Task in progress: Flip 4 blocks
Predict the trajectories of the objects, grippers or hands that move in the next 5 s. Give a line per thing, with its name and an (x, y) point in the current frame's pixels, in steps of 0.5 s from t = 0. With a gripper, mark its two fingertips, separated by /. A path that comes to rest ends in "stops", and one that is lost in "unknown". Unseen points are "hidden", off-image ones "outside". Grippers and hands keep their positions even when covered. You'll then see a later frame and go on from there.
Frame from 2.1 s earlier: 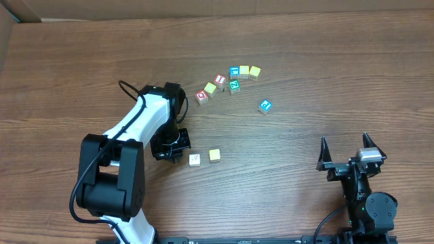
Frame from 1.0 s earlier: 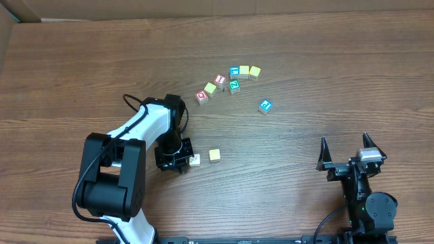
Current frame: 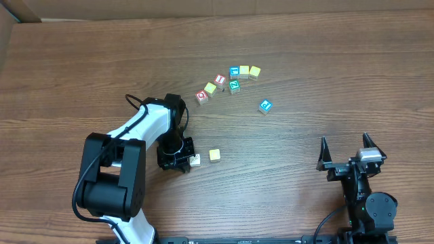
white picture block: (195, 160) (195, 160) (197, 159) (201, 159) (203, 158) (206, 157) stops
robot's left gripper: (186, 172)/(186, 172) (185, 168)/(185, 168) (188, 168)/(188, 168) (193, 165)/(194, 165) (197, 163)/(198, 163) (198, 159)/(198, 159) (199, 154)/(199, 154) (197, 153)/(197, 153) (149, 119)/(150, 119) (73, 135)/(98, 109) (72, 136)/(97, 109)

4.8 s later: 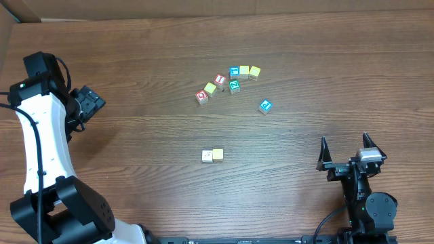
robot's right gripper: (324, 138)/(362, 134) (323, 138)/(362, 134) (324, 138)/(362, 134) (319, 138)/(358, 130) (317, 132)/(354, 121) (309, 89)/(343, 90) (288, 103)/(308, 106) (280, 101)/(301, 105) (261, 102)/(283, 103) (253, 100)/(277, 98) (247, 111)/(269, 107)

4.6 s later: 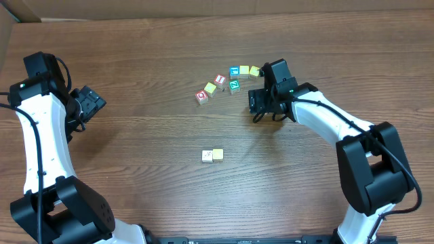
blue letter P block: hidden hidden hidden hidden hidden hidden hidden (261, 129) (249, 143) (240, 152) (237, 151)
robot's right gripper: (250, 102)/(273, 99) (247, 111)/(269, 107) (251, 107)/(272, 103) (256, 106)/(271, 104) (257, 107)/(271, 104) (259, 107)/(270, 105) (260, 109)/(268, 107) (258, 124)/(265, 123) (247, 142)/(255, 142) (234, 150)/(242, 150) (232, 146)/(241, 146)

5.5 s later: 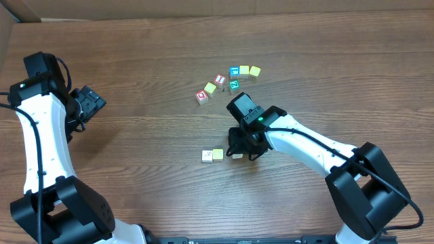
robot's right gripper: (233, 148)/(242, 148) (227, 148)/(243, 148) (240, 142)/(246, 142) (240, 149)/(240, 149) (240, 149)/(241, 149) (238, 148)/(240, 148) (237, 149)/(240, 149) (239, 130)/(239, 130) (239, 131)/(239, 131) (238, 139)/(238, 139) (234, 147)/(234, 147)

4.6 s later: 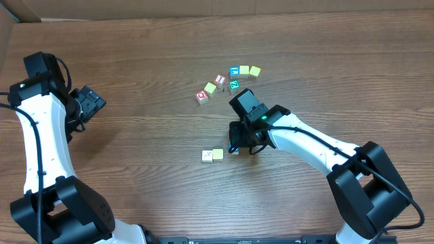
robot's right gripper: (237, 140)/(237, 140) (233, 147)/(233, 147) (229, 144)/(230, 144) (240, 144)/(240, 144) (241, 155)/(241, 155) (238, 148)/(238, 148) (236, 145)/(236, 145) (241, 152)/(241, 152) (235, 150)/(235, 150) (236, 149)/(236, 149) (246, 99)/(250, 99)

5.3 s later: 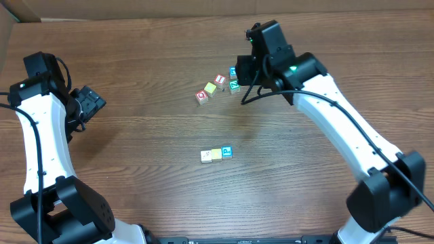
green letter Z block: (235, 87) hidden hidden hidden hidden hidden hidden (258, 121) (256, 131) (252, 137) (249, 142)
robot's right gripper: (236, 70)/(252, 69) (228, 88)/(249, 84) (226, 86)/(244, 82) (230, 90)/(241, 88) (231, 88)/(240, 86) (235, 92)/(242, 90) (248, 100)/(256, 99) (255, 120)/(263, 119) (248, 134)/(256, 134) (243, 138)/(251, 137) (245, 141)/(253, 140)

